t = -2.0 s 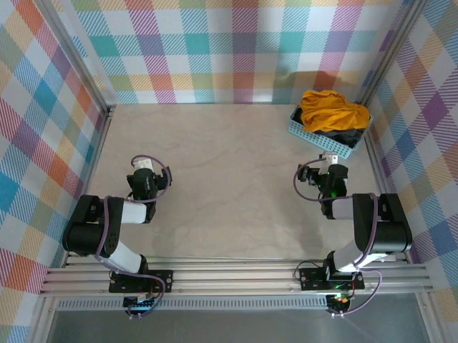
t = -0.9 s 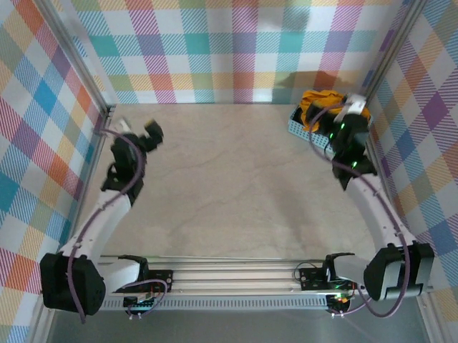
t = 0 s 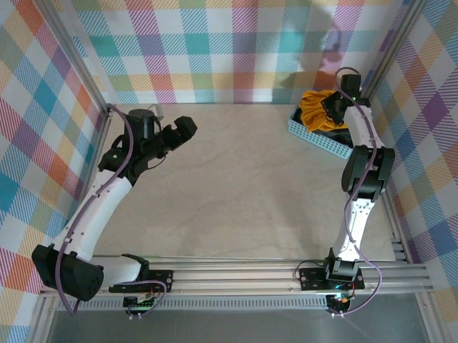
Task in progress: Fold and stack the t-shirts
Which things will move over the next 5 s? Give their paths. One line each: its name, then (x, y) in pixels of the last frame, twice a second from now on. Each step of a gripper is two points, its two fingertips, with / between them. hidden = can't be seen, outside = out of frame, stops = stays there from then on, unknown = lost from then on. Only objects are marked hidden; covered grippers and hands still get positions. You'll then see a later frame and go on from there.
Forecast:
orange t-shirt: (329, 111) (300, 90) (249, 121) (202, 180) (197, 187) (198, 188) (199, 188) (210, 166) (227, 131) (202, 143) (195, 152)
robot's left gripper: (175, 138)/(193, 125) (173, 145)/(191, 132) (158, 152)/(177, 139) (163, 171)/(180, 161) (139, 173)/(159, 163) (194, 169)/(220, 175) (215, 173)/(223, 177) (235, 144)/(236, 144) (224, 58)/(224, 58) (125, 149)/(134, 135) (156, 189)/(170, 171)
robot's right gripper: (328, 109)/(328, 109) (312, 46)/(312, 46) (239, 74)/(239, 74) (206, 148)/(206, 148) (172, 194)/(181, 192) (262, 165)/(277, 172) (273, 172)/(287, 180) (279, 167)/(292, 175) (290, 158)/(302, 166) (281, 167)/(292, 174) (246, 162)/(257, 167)

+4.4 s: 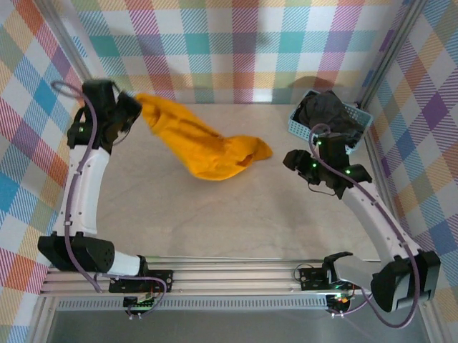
orange t-shirt: (203, 141) (196, 151) (190, 161) (186, 164) (188, 161) (202, 155) (215, 166) (224, 178) stops
robot's left gripper: (137, 106)/(138, 105) (140, 178)/(154, 161) (192, 186)/(209, 175) (197, 179)/(208, 175) (190, 161)/(190, 161) (160, 134)/(160, 134) (188, 215)/(198, 201) (170, 203)/(182, 192) (167, 192)/(177, 187) (170, 193)/(177, 190) (172, 191)/(176, 188)
robot's right gripper: (286, 161)/(298, 169) (255, 169)/(266, 174) (241, 163)/(249, 168) (231, 157)/(238, 162) (240, 155)/(240, 155) (270, 127)/(270, 127) (282, 181)/(282, 182) (288, 187)/(288, 187) stops

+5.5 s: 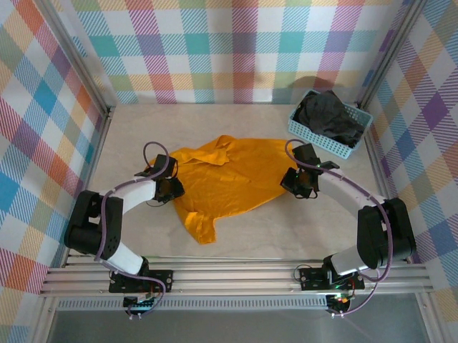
orange t-shirt: (224, 178) (224, 178) (224, 178) (225, 171) (223, 177) (220, 183) (220, 184) (220, 184) (220, 184) (204, 162) (191, 163)
robot's left gripper: (172, 194)/(179, 191) (173, 192)/(177, 190) (176, 191)/(176, 190) (147, 180)/(147, 180) (144, 191)/(144, 191) (145, 192)/(145, 192) (146, 192)/(146, 192) (146, 192)/(146, 192) (147, 192)/(147, 192) (129, 139)/(129, 139) (78, 92)/(78, 92)
robot's right gripper: (287, 187)/(288, 187) (288, 188)/(288, 188) (287, 188)/(287, 188) (282, 189)/(282, 189) (287, 196)/(297, 201) (278, 190)/(285, 193) (275, 189)/(281, 191) (279, 191)/(282, 192) (283, 191)/(283, 191) (300, 132)/(300, 132) (313, 92)/(313, 92)

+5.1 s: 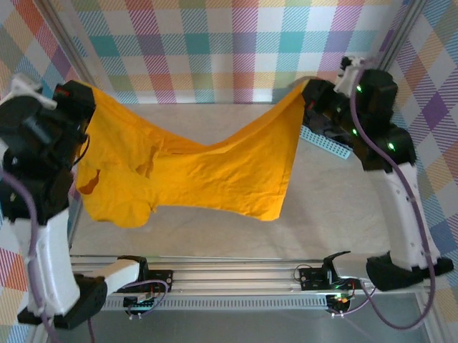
orange t-shirt: (188, 164) (201, 135) (186, 101) (199, 166) (201, 177) (204, 177) (210, 174) stops
robot's left gripper: (84, 83)/(84, 83) (95, 62)/(95, 62) (104, 111)/(104, 111) (140, 203)/(147, 189) (153, 192)/(158, 184) (173, 182)/(180, 174) (155, 177)/(164, 169) (156, 246)/(165, 237) (161, 247)/(161, 247) (160, 239)/(160, 239) (161, 233)/(161, 233)
robot's right gripper: (306, 84)/(306, 84) (292, 41)/(292, 41) (303, 83)/(303, 84) (289, 183)/(296, 190) (259, 172)/(265, 176) (277, 166)/(282, 169) (277, 165)/(283, 169) (291, 201)/(297, 205) (292, 205)/(298, 210) (296, 213)/(301, 218) (297, 215)/(302, 220)

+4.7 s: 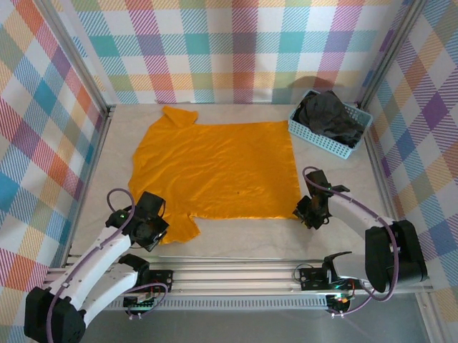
orange t-shirt: (210, 174) (211, 175) (212, 177) (213, 177) (213, 170) (213, 162) stops
robot's left gripper: (161, 235)/(161, 235) (161, 233)/(161, 233) (158, 229)/(158, 229) (159, 230)/(159, 230) (163, 193)/(163, 193) (156, 165)/(156, 165) (157, 157)/(158, 157) (159, 157)/(159, 157) (162, 151)/(162, 151) (133, 175)/(143, 164) (136, 205)/(141, 194)
robot's right gripper: (297, 216)/(302, 221) (299, 217)/(301, 219) (301, 215)/(301, 215) (304, 220)/(304, 220) (304, 202)/(304, 202) (299, 177)/(299, 177) (297, 173)/(297, 174) (296, 171)/(296, 171) (296, 171)/(296, 171) (297, 167)/(305, 174) (294, 193)/(302, 200)

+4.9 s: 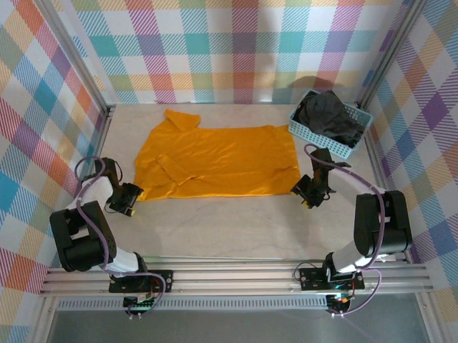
orange t-shirt: (213, 161) (213, 161) (213, 161) (213, 161) (213, 161) (215, 172) (219, 189) stops
robot's left gripper: (134, 210)/(140, 197) (139, 203)/(140, 201) (133, 192)/(136, 185) (137, 201)/(144, 189) (139, 201)/(144, 194) (136, 213)/(139, 206) (134, 239)/(137, 231) (138, 220)/(144, 205) (176, 218)/(182, 207) (178, 217)/(181, 211) (179, 212)/(179, 211)
robot's right gripper: (295, 194)/(302, 202) (295, 195)/(301, 201) (295, 187)/(301, 192) (298, 189)/(301, 192) (300, 188)/(300, 188) (304, 202)/(304, 202) (310, 225)/(310, 225) (309, 206)/(318, 215) (279, 195)/(289, 201) stops

